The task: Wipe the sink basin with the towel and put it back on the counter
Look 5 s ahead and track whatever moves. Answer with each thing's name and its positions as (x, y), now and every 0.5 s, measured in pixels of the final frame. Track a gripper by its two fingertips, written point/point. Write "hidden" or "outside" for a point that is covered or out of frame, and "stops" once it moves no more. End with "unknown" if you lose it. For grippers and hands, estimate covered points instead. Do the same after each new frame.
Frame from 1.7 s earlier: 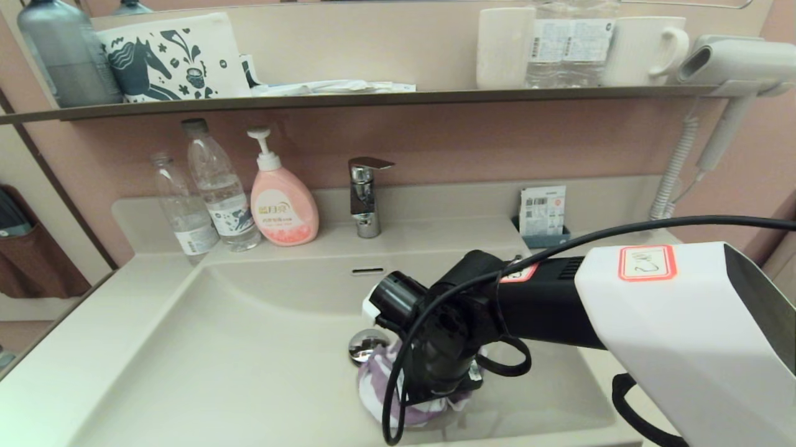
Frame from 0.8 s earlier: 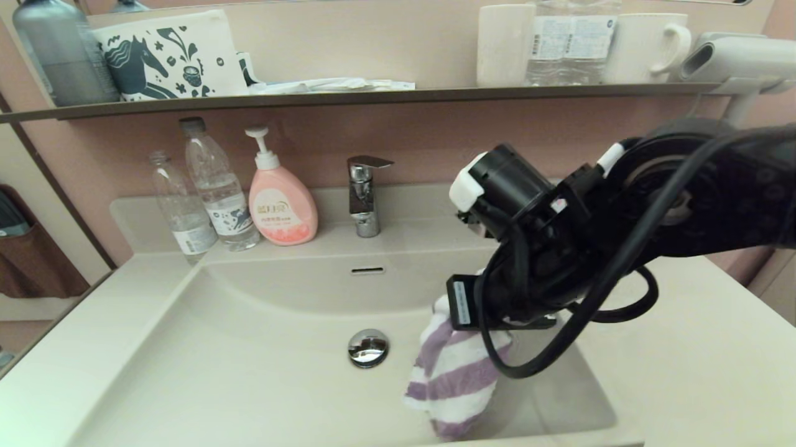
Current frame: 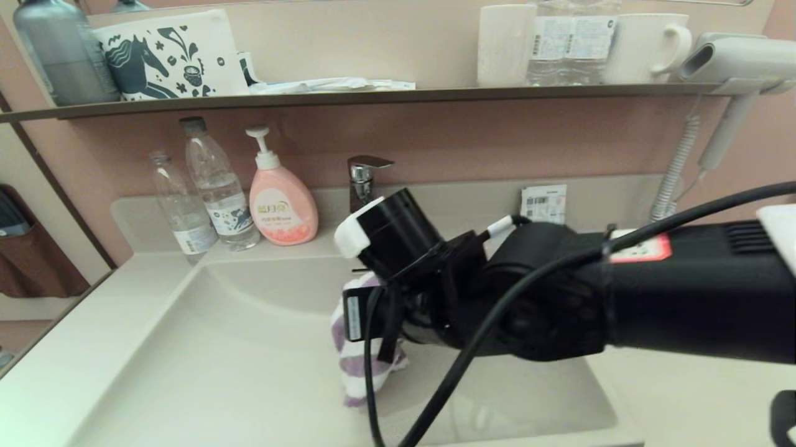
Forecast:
purple and white striped towel: (366, 339) (319, 317) (317, 320) (332, 317) (362, 310) (410, 304) (470, 280) (463, 281) (411, 306) (359, 330) (391, 326)
robot's right gripper: (361, 299)/(370, 298) (295, 271)/(302, 268) (317, 287)/(323, 283) (352, 269)/(358, 265) (392, 265)/(397, 263) (439, 268)/(444, 266) (489, 252)/(495, 250) (464, 240)/(470, 238) (357, 272)/(364, 268) (361, 296)/(365, 292) (400, 287)/(405, 284)

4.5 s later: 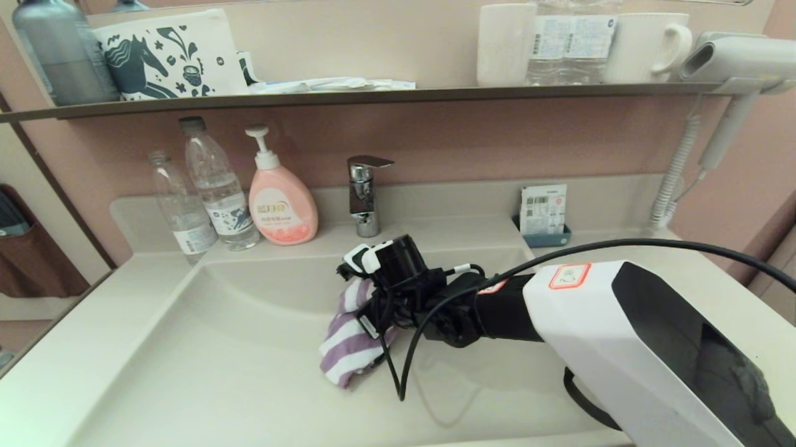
purple and white striped towel: (356, 332) (394, 325) (431, 319) (483, 314) (519, 351) (534, 394) (612, 363) (695, 330) (767, 341) (756, 344) (745, 347)
robot's right gripper: (362, 296)/(367, 292) (403, 287)/(407, 284) (456, 280)/(460, 277) (505, 280)/(510, 277) (556, 323)/(562, 319) (575, 396)/(582, 390) (595, 369)/(603, 364) (711, 283)/(723, 282) outside (770, 299)/(782, 300) (759, 312)/(771, 313)

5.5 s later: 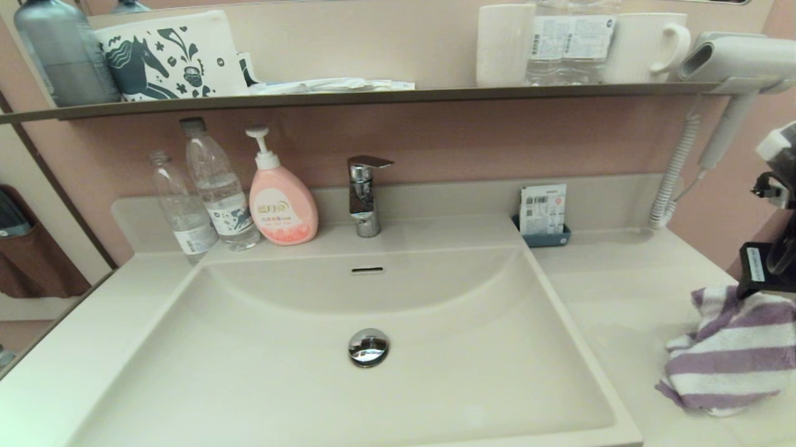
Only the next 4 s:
robot's right gripper: (735, 289)/outside (768, 269)/(778, 270) (748, 262)/(750, 262) outside outside outside outside outside outside

